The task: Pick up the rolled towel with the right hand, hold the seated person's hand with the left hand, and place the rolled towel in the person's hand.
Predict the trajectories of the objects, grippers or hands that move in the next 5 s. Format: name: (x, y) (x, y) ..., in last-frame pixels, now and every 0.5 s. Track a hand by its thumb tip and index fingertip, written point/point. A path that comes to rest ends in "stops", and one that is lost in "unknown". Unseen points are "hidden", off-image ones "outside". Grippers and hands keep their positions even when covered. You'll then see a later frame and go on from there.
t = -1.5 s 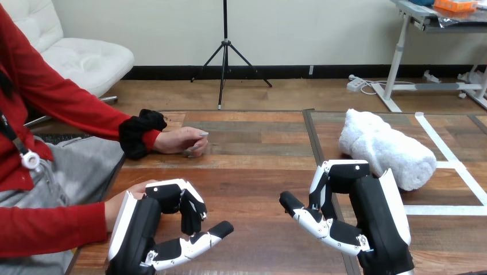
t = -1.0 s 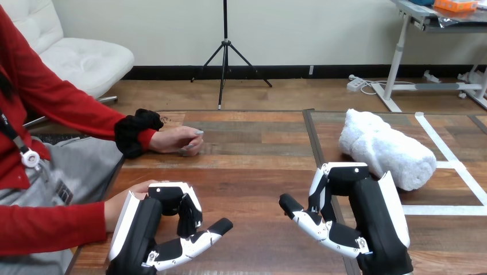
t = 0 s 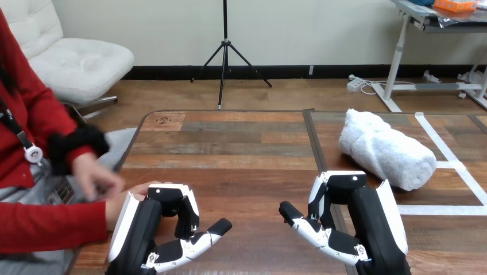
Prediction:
left robot hand: (229, 223)/(195, 227) (231, 226)/(207, 213) (232, 229)/(218, 200) (233, 228)/(221, 196) (237, 230)/(229, 182) (239, 232)/(229, 175) (241, 234)/(229, 168) (242, 235)/(230, 165) (243, 236)/(231, 166) (244, 236)/(232, 167) (244, 239)/(231, 170)
right robot hand: (282, 207)/(311, 219) (283, 205)/(312, 218) (283, 204)/(313, 218) (294, 199)/(316, 205) (311, 196)/(323, 167) (338, 166)/(369, 120) (364, 136)/(414, 73) (378, 118)/(435, 52) (384, 108)/(441, 49) (390, 98)/(446, 45) (383, 120)/(432, 76)
human hand on the left: (164, 183)/(170, 194) (162, 181)/(172, 189) (160, 179)/(174, 183) (169, 175)/(177, 178) (153, 168)/(160, 175) (149, 166)/(156, 169) (146, 164)/(152, 162) (151, 166)/(156, 165) (161, 170)/(166, 175) (172, 174)/(176, 185) (173, 189)/(176, 200)
human hand on the right: (122, 182)/(114, 194) (116, 182)/(110, 192) (111, 182)/(106, 190) (105, 173)/(102, 182) (126, 161)/(113, 168) (127, 161)/(116, 166) (129, 161)/(118, 165) (140, 155)/(132, 159) (157, 144)/(152, 151) (174, 134)/(172, 144) (200, 127)/(199, 137)

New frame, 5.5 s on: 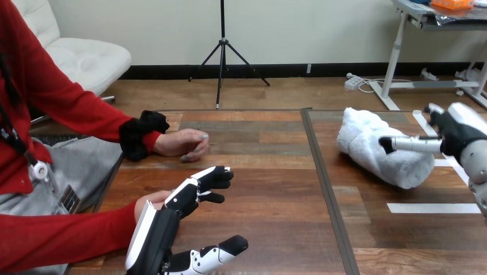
rolled white towel: (387, 150) (384, 148) (377, 147) (362, 143) (350, 140) (345, 140) (342, 145) (342, 146) (339, 149) (336, 152) (333, 156)
left robot hand: (246, 242)/(232, 173) (247, 242)/(234, 174) (247, 244)/(234, 175) (243, 249)/(230, 175) (237, 251)/(225, 175) (233, 251)/(219, 175) (235, 250)/(222, 175) (234, 248)/(221, 172) (231, 246)/(218, 171) (229, 245)/(216, 169) (226, 244)/(213, 168)
right robot hand: (381, 141)/(426, 109) (379, 153)/(422, 126) (368, 153)/(412, 128) (350, 152)/(391, 126) (338, 155)/(375, 132) (333, 156)/(367, 137) (336, 164)/(359, 145) (336, 167)/(358, 147) (332, 168)/(354, 148) (328, 168)/(349, 149) (323, 169)/(344, 150)

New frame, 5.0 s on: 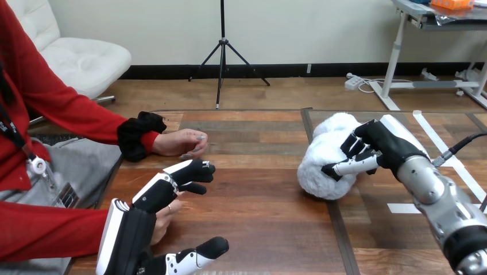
rolled white towel: (333, 156) (336, 164) (342, 172) (353, 184) (362, 198) (369, 212) (374, 218) (389, 221) (389, 222) (385, 222) (385, 222)
left robot hand: (226, 244)/(213, 168) (226, 244)/(213, 168) (227, 245)/(214, 169) (227, 246)/(216, 170) (230, 245)/(219, 170) (229, 234)/(220, 159) (230, 226)/(220, 148) (232, 227)/(224, 149) stops
right robot hand: (323, 169)/(344, 150) (330, 179)/(348, 157) (342, 193)/(357, 167) (359, 207)/(371, 178) (373, 223)/(381, 190) (387, 229)/(388, 194) (403, 213)/(396, 178) (412, 198)/(403, 155) (417, 189)/(411, 144) (421, 182)/(421, 136) (421, 171)/(431, 127)

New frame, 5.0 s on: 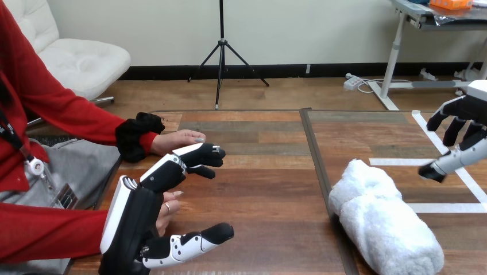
rolled white towel: (385, 222) (384, 222) (384, 222) (378, 221) (369, 217) (362, 210) (358, 210) (356, 210) (350, 209) (344, 207) (343, 206)
left robot hand: (232, 230)/(224, 153) (235, 230)/(227, 153) (241, 230)/(234, 154) (247, 228)/(242, 152) (249, 226)/(246, 149) (249, 226)/(247, 149) (241, 225)/(238, 147) (237, 229)/(234, 153) (240, 232)/(236, 156) (244, 233)/(240, 157) (247, 235)/(242, 158)
right robot hand: (421, 171)/(431, 127) (398, 161)/(425, 122) (369, 167)/(408, 143) (350, 177)/(392, 172) (345, 169)/(390, 172) (344, 162)/(388, 173) (338, 165)/(382, 174) (333, 169)/(376, 174) (322, 174)/(356, 167) (309, 179)/(333, 159) (306, 180)/(325, 154)

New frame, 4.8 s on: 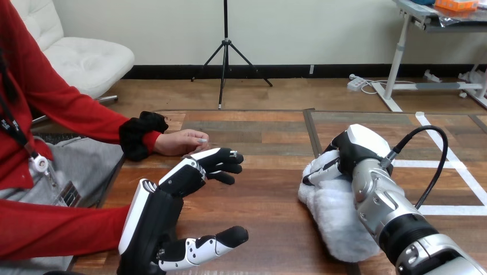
rolled white towel: (342, 207) (346, 204) (348, 199) (344, 185) (339, 166) (335, 150) (327, 141) (318, 138) (312, 149) (307, 165) (307, 183)
left robot hand: (246, 234)/(241, 158) (248, 236)/(243, 158) (248, 233)/(242, 158) (248, 233)/(241, 158) (249, 235)/(242, 158) (251, 236)/(242, 160) (251, 231)/(241, 157) (251, 230)/(239, 156) (242, 228)/(226, 154) (232, 228)/(211, 150) (222, 232)/(198, 144)
right robot hand: (305, 181)/(323, 156) (308, 179)/(327, 152) (310, 173)/(328, 144) (306, 156)/(326, 126) (299, 135)/(321, 105) (294, 115)/(318, 86) (287, 102)/(314, 74) (279, 97)/(308, 68) (273, 110)/(303, 80) (269, 128)/(299, 97) (269, 145)/(297, 116)

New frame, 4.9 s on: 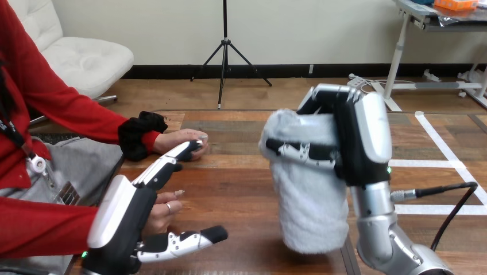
rolled white towel: (307, 181) (307, 191) (307, 197) (304, 190) (301, 180) (299, 177) (295, 173) (292, 168) (288, 163) (284, 157) (284, 157)
left robot hand: (225, 232)/(201, 144) (210, 232)/(186, 145) (195, 232)/(171, 146) (187, 231)/(160, 144) (183, 237)/(156, 146) (180, 249)/(158, 155) (169, 256)/(152, 164) (156, 261)/(144, 172) (146, 261)/(135, 178) (142, 254)/(127, 174) (140, 249)/(121, 173)
right robot hand: (269, 143)/(298, 114) (268, 153)/(296, 125) (267, 159)/(294, 133) (264, 153)/(291, 127) (260, 143)/(287, 116) (258, 140)/(285, 113) (255, 136)/(282, 108) (251, 132)/(279, 103) (247, 126)/(276, 97) (242, 122)/(273, 91) (241, 121)/(274, 91)
human hand on the left: (184, 192)/(182, 204) (184, 192)/(182, 205) (184, 192)/(182, 205) (185, 193)/(183, 207) (185, 196)/(183, 209) (185, 197)/(184, 210) (187, 199)/(185, 212) (189, 200)/(186, 214) (188, 199)/(186, 213) (185, 198)/(182, 211) (183, 198)/(181, 210)

